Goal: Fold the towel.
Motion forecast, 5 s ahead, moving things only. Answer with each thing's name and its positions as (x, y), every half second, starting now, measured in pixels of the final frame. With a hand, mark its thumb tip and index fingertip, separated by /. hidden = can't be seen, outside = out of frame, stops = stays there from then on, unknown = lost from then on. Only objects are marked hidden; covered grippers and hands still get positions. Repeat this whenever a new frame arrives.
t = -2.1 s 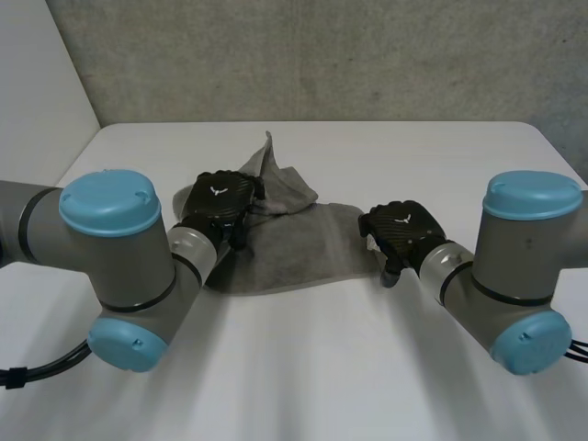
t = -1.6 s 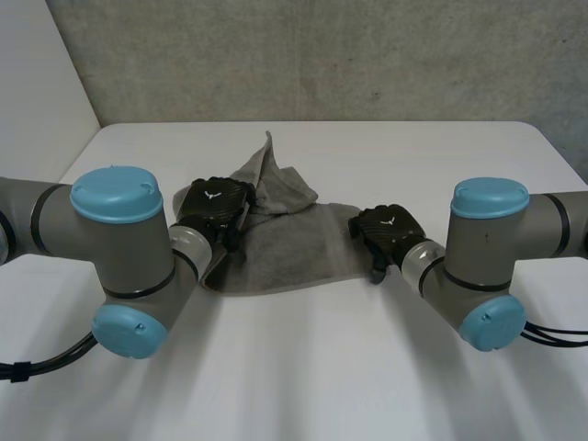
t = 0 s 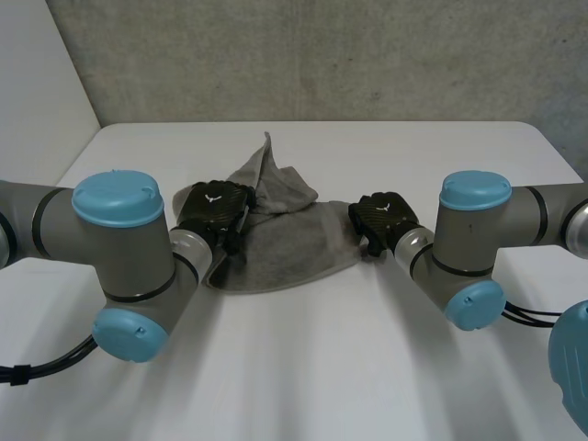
grey towel: (274, 229) (275, 227) (312, 245) (334, 259) (318, 255) (286, 260) (286, 270) (287, 270) (287, 272) (287, 269) (280, 196)
left robot hand: (232, 253)/(254, 207) (232, 251)/(254, 205) (239, 253)/(253, 198) (273, 247)/(287, 197) (248, 234)/(253, 194) (184, 266)/(176, 210) (172, 297)/(183, 221) (160, 294)/(190, 225) (151, 308)/(189, 248) (141, 296)/(176, 255) (84, 152)/(109, 115)
right robot hand: (373, 255)/(356, 230) (372, 255)/(358, 231) (435, 281)/(409, 255) (454, 325)/(420, 293) (453, 318)/(421, 285) (454, 299)/(425, 265) (455, 281)/(430, 248) (456, 275)/(432, 242) (453, 281)/(429, 248) (456, 273)/(431, 239) (491, 172)/(461, 141)

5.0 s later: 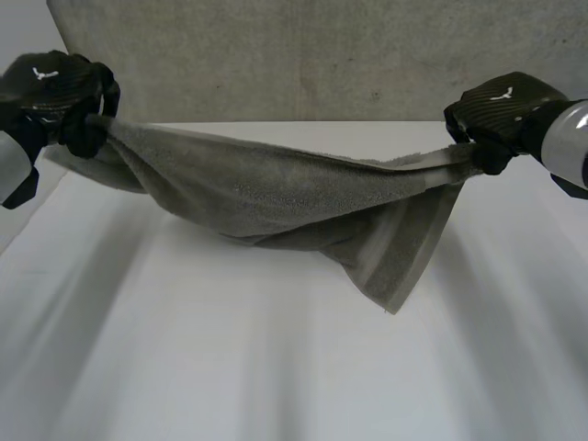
grey towel: (280, 196) (257, 78) (284, 171) (300, 228) (300, 230) (299, 232) (299, 233) (299, 233) (318, 237) (359, 247) (357, 256)
left robot hand: (84, 152)/(109, 115) outside outside (132, 262)/(162, 213) (158, 241)/(185, 191) (184, 219)/(207, 169) (188, 207)/(210, 145) (167, 229)/(194, 149) (161, 258)/(189, 174) (159, 250)/(186, 164) (168, 245)/(194, 156)
right robot hand: (491, 172)/(461, 141) outside outside (475, 257)/(444, 214) (465, 248)/(439, 201) (455, 240)/(434, 187) (455, 231)/(436, 171) (463, 243)/(443, 186) (496, 266)/(476, 230) (525, 222)/(504, 190) (407, 211)/(380, 170)

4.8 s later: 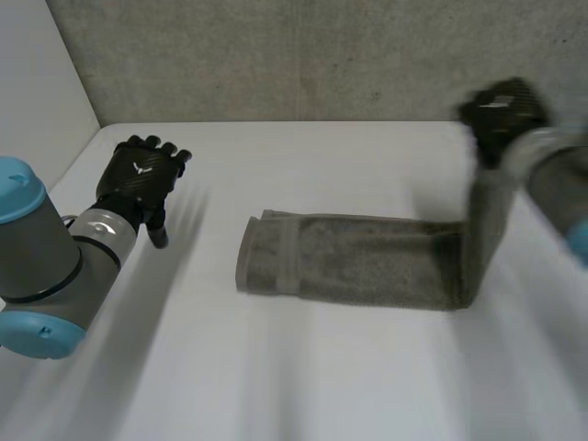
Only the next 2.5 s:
grey towel: (377, 253) (328, 262) (328, 262) (315, 263) (299, 268) (285, 273)
left robot hand: (161, 244)/(187, 155) (178, 247)/(205, 156) (203, 255)/(235, 164) (204, 249)/(234, 156) (210, 237)/(233, 140) (217, 226)/(232, 126)
right robot hand: (489, 164)/(469, 129) (285, 280)/(245, 232) (424, 313)/(391, 253) (388, 275)/(361, 227) (351, 267)/(313, 210) (321, 266)/(272, 199)

